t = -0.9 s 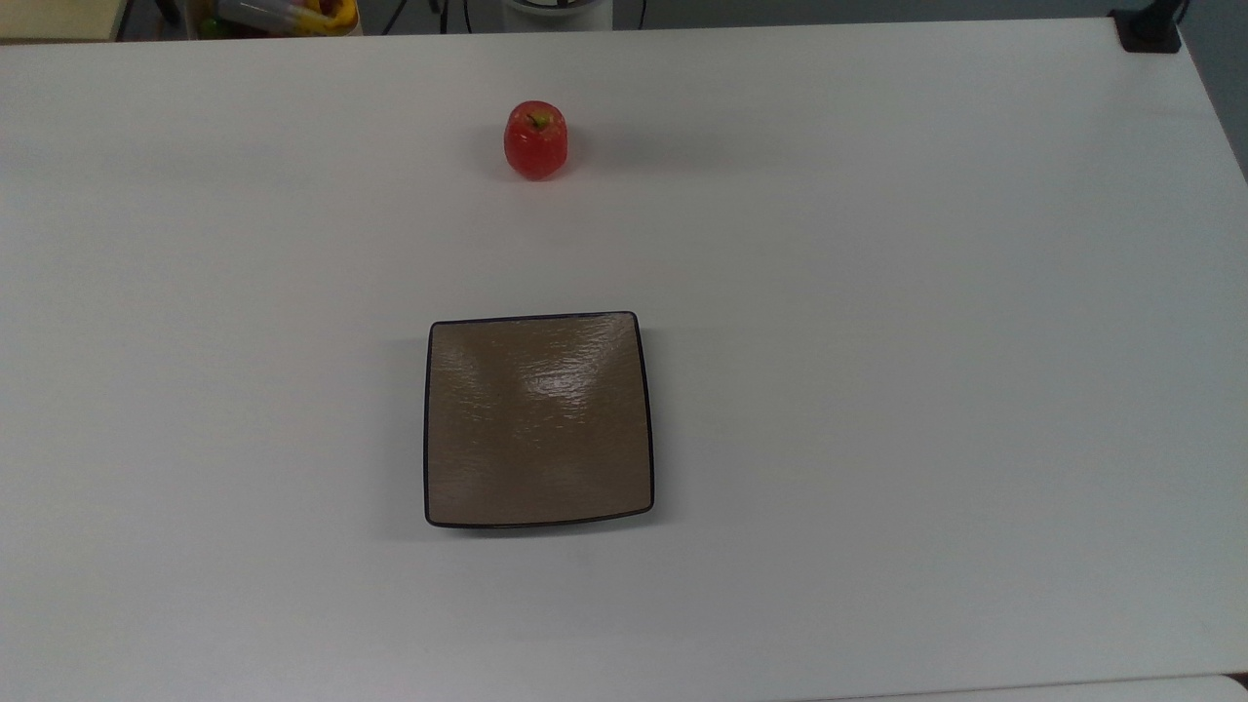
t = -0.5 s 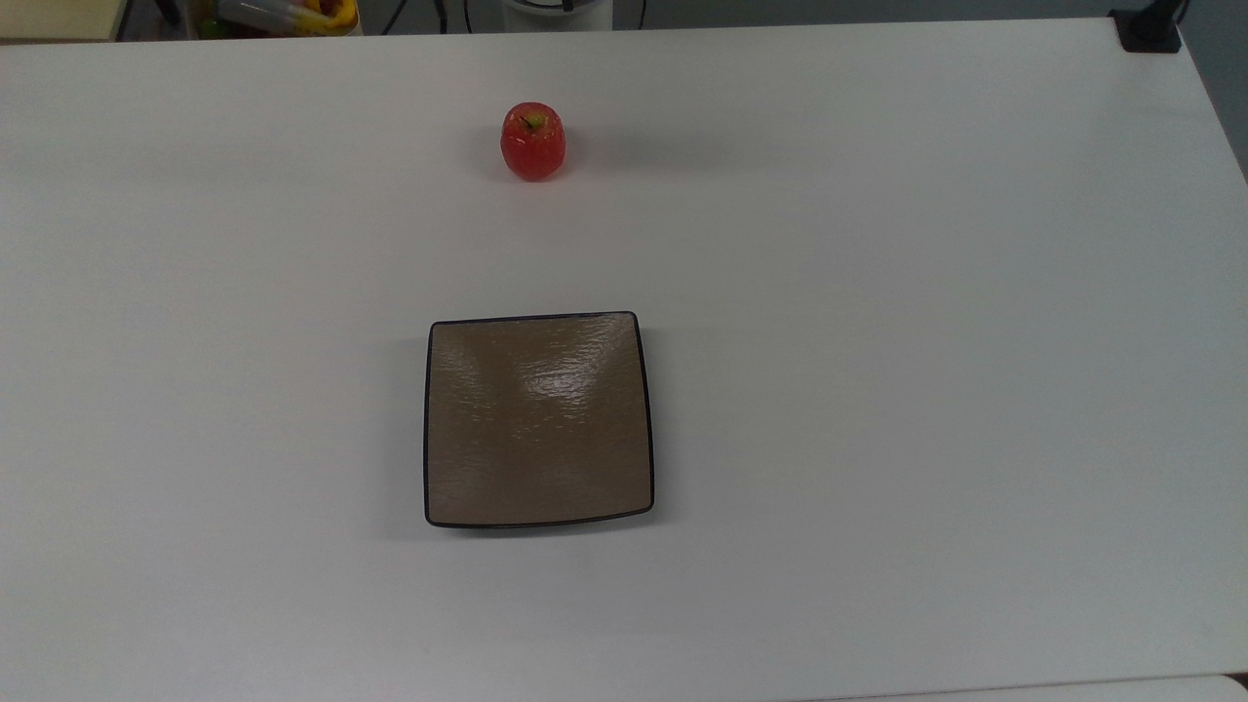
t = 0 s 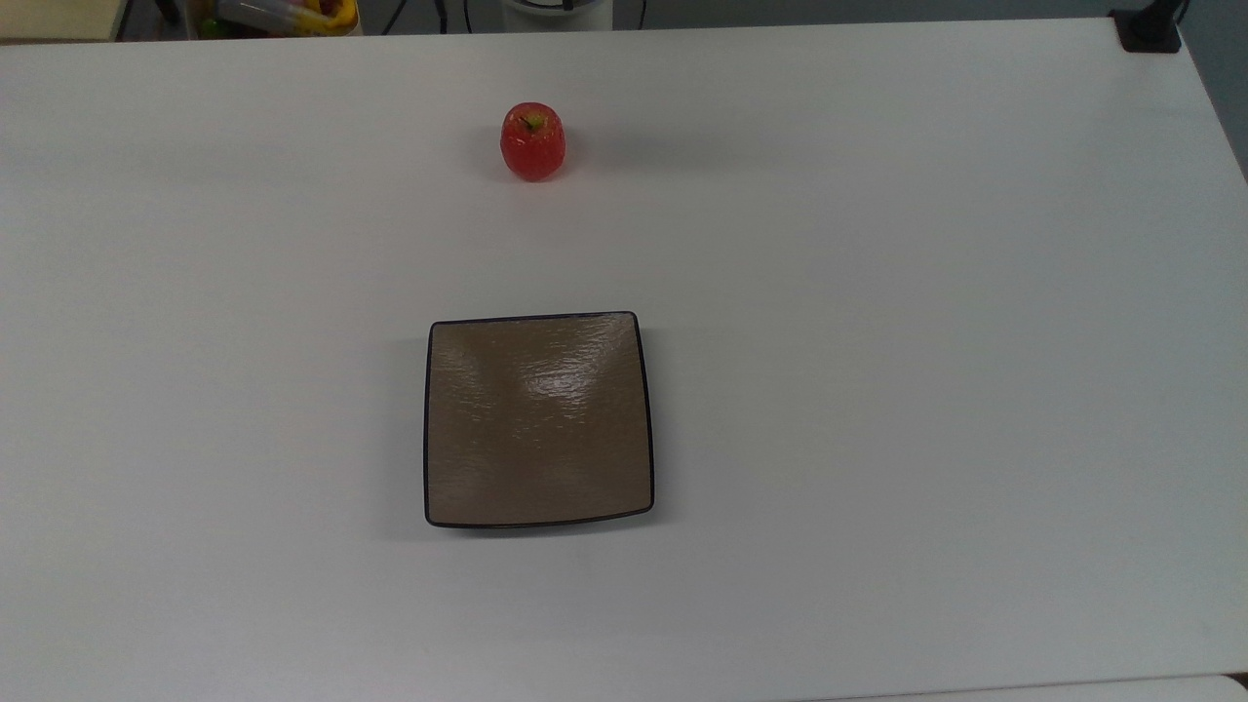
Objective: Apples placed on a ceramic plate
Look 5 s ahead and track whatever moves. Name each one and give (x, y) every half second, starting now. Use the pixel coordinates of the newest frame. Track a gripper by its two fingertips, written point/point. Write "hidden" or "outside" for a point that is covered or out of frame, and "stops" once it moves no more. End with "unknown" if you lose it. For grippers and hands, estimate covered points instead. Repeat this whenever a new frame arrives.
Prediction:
red apple: (532, 142) (532, 142) (532, 142) (532, 142) (532, 142) (532, 142) (532, 142) (532, 142) (532, 142) (529, 144) (511, 104)
black two-finger gripper: outside outside outside (512, 22)/(590, 4) (498, 88)/(581, 53) (494, 138)/(571, 105) (492, 154)/(565, 120) (495, 164)/(565, 131) (501, 164)/(562, 135) (498, 165)/(557, 135) (474, 124)/(546, 96)

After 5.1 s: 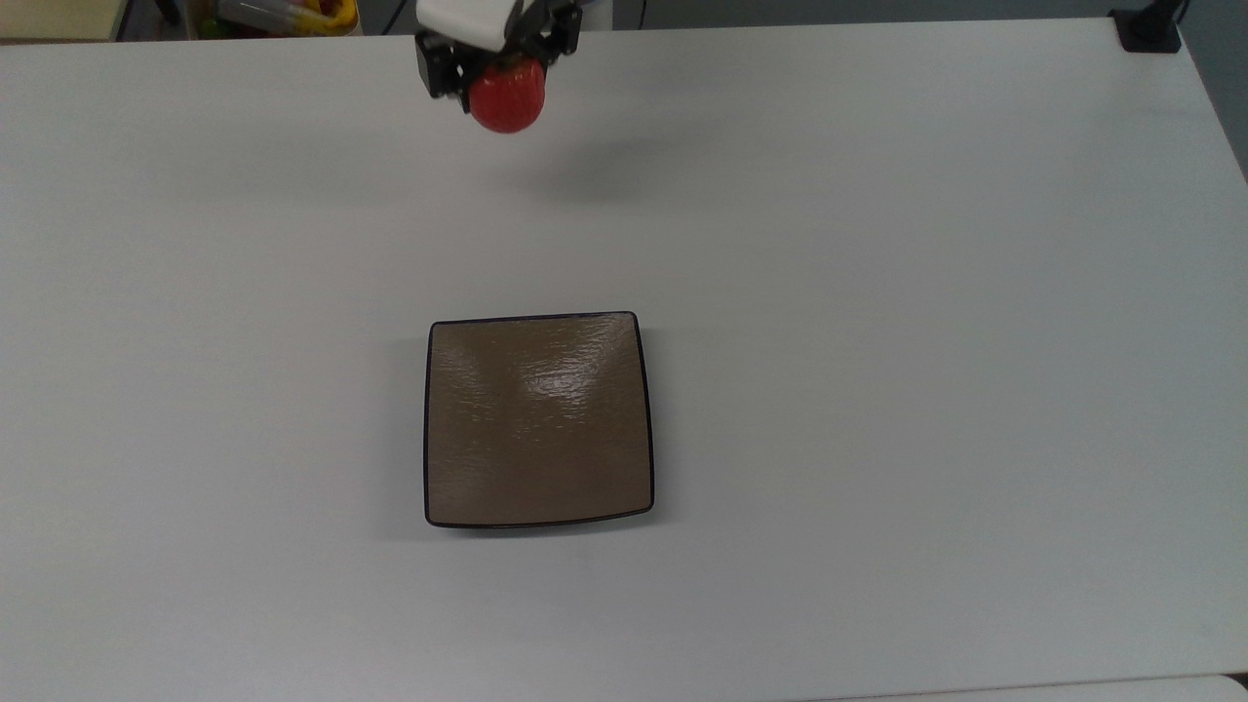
red apple: (505, 90) (507, 92) (499, 188) (514, 335) (536, 399) (548, 410) (548, 423) stops
black two-finger gripper: (466, 109)/(542, 82) (464, 113)/(549, 85) (455, 205)/(544, 186) (472, 348)/(559, 334) (495, 411)/(578, 398) (506, 420)/(590, 406) (501, 426)/(596, 414) (493, 413)/(597, 404) (479, 356)/(590, 352) (445, 133)/(571, 144) outside

